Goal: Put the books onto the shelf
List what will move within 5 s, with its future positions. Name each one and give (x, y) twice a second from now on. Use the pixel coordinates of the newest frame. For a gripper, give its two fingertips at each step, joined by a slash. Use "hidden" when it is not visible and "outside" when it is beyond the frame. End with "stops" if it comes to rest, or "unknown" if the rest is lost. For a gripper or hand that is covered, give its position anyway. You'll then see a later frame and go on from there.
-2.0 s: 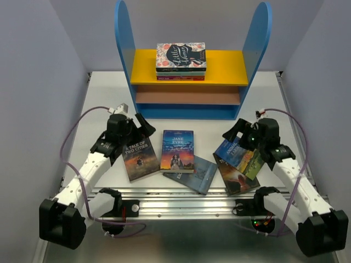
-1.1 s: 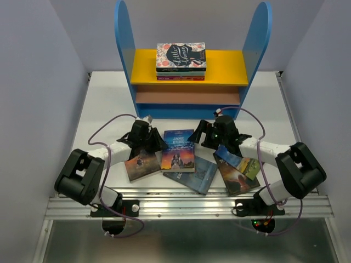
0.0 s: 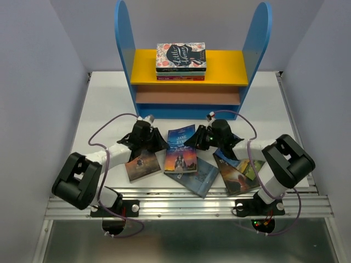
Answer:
Jane Eyre book: (181, 150) (183, 146) (185, 141) (188, 136) (184, 139) (182, 137) (174, 134) (158, 97) (146, 55) (145, 32) (138, 41)
robot's left gripper: (166, 147)/(169, 146) (160, 127)/(172, 129) (162, 126)/(171, 134) (166, 128)/(174, 136) (172, 133)/(175, 138) (172, 132)/(174, 135) (165, 127)/(169, 129) (152, 98)/(157, 100) (136, 48)/(144, 49) (138, 31)/(146, 32) (122, 37)/(129, 37)
robot's right gripper: (184, 143)/(187, 145) (188, 132)/(190, 130) (189, 134)/(190, 131) (192, 131)/(193, 128) (186, 132)/(187, 129) (185, 129)/(186, 126) (189, 114)/(198, 106) (204, 106)/(219, 102) (209, 107)/(226, 104) stops

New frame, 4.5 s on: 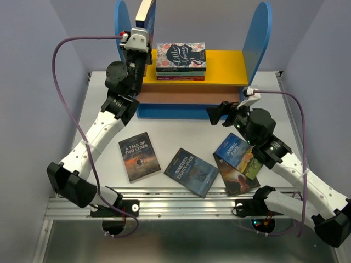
Jane Eyre book: (145, 32) (138, 41) (132, 48) stops
robot's left gripper: (138, 31)/(146, 32) (122, 38)/(129, 37) (126, 46)/(133, 46) (128, 45)/(135, 45) (127, 46)/(138, 45) (126, 46)/(145, 45) (120, 47)/(143, 46) (92, 58)/(114, 48) (115, 98)/(131, 87) (138, 139)/(153, 130) (157, 175)/(169, 168)
robot's right gripper: (208, 106)/(226, 104) (207, 106)/(226, 103) (207, 105)/(226, 103) (213, 105)/(232, 103) (216, 106)/(236, 105) (217, 106)/(236, 105) (216, 107)/(235, 105) (214, 109)/(233, 107) (206, 121)/(224, 117) (194, 139)/(209, 135) (192, 149)/(206, 146)

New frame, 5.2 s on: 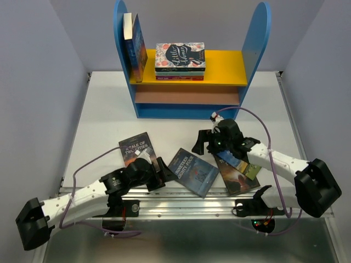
Nineteen Eighty-Four book: (191, 173) (192, 172) (194, 171) (196, 169) (195, 168) (195, 167) (198, 156) (200, 141) (197, 140) (194, 142) (189, 138)
robot's left gripper: (164, 184)/(177, 177) (170, 176)/(183, 169) (175, 166)/(185, 162) (176, 162)/(182, 160) (177, 162)/(182, 160) (177, 162)/(182, 160) (174, 156)/(190, 151) (163, 137)/(178, 134) (163, 131)/(179, 132) (177, 133)/(187, 139) (182, 137)/(184, 139)
robot's right gripper: (192, 150)/(205, 148) (191, 154)/(204, 151) (194, 162)/(207, 160) (194, 163)/(207, 163) (190, 159)/(199, 159) (198, 161)/(198, 161) (201, 151)/(202, 151) (206, 137)/(207, 136) (203, 138)/(204, 137) (202, 139)/(202, 138) (200, 135)/(201, 134)

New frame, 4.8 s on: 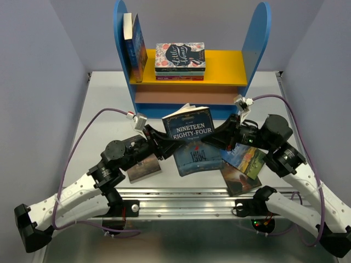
Nineteen Eighty-Four book: (193, 141) (185, 134) (172, 97) (159, 45) (142, 27) (137, 32) (141, 43) (143, 47) stops
robot's left gripper: (181, 137)/(184, 140) (179, 135)/(181, 137) (167, 106)/(170, 107) (154, 52)/(159, 53) (139, 30)/(143, 30) (134, 28)/(138, 28) (138, 46)/(143, 46) (139, 49)/(143, 49) (139, 50)/(143, 50) (138, 51)/(142, 50) (136, 51)/(141, 51)
robot's right gripper: (201, 138)/(202, 137) (196, 132)/(204, 122) (210, 114)/(226, 114) (212, 113)/(230, 114) (213, 113)/(231, 114) (211, 114)/(229, 114) (210, 114)/(228, 115) (210, 114)/(229, 114) (210, 115)/(228, 114) stops

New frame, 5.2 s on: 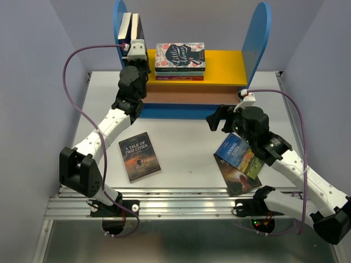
Animal Farm book: (242, 156) (242, 156) (242, 156) (242, 156) (241, 156) (241, 156) (235, 153) (222, 147) (220, 144) stops
robot's left gripper: (134, 51)/(142, 51) (130, 49)/(141, 48) (122, 51)/(145, 47) (105, 60)/(128, 51) (144, 118)/(160, 113) (155, 133)/(170, 129) (154, 135)/(169, 131) (155, 136)/(170, 131) (166, 139)/(181, 135) (191, 139)/(204, 138) (198, 147)/(209, 146)
robot's right gripper: (208, 116)/(226, 115) (207, 117)/(225, 116) (206, 117)/(224, 116) (206, 119)/(224, 118) (244, 133)/(259, 143) (261, 148)/(272, 163) (243, 151)/(253, 165) (213, 156)/(225, 167) (215, 146)/(230, 154) (228, 132)/(244, 141) (222, 133)/(236, 140)

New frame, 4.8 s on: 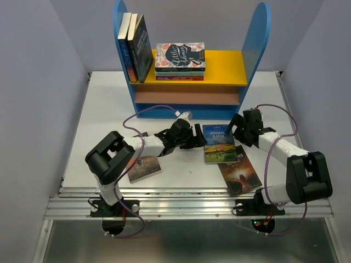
Animal Farm book: (220, 144) (220, 144) (219, 144) (218, 142) (218, 143) (218, 141) (217, 130) (213, 123) (211, 126) (210, 129) (199, 123)
robot's left gripper: (194, 144)/(207, 143) (201, 147)/(210, 146) (204, 145)/(210, 145) (203, 145)/(209, 144) (203, 145)/(209, 145) (203, 147)/(210, 146) (187, 132)/(203, 130) (179, 124)/(194, 127) (187, 123)/(199, 129) (199, 131)/(200, 132) (192, 127)/(193, 127)
robot's right gripper: (226, 132)/(241, 140) (220, 134)/(233, 141) (219, 137)/(232, 144) (218, 131)/(229, 138) (217, 135)/(226, 141) (224, 142)/(225, 142) (225, 128)/(226, 128) (222, 125)/(223, 124) (222, 128)/(223, 128) (221, 130)/(221, 129) (221, 126)/(227, 118)

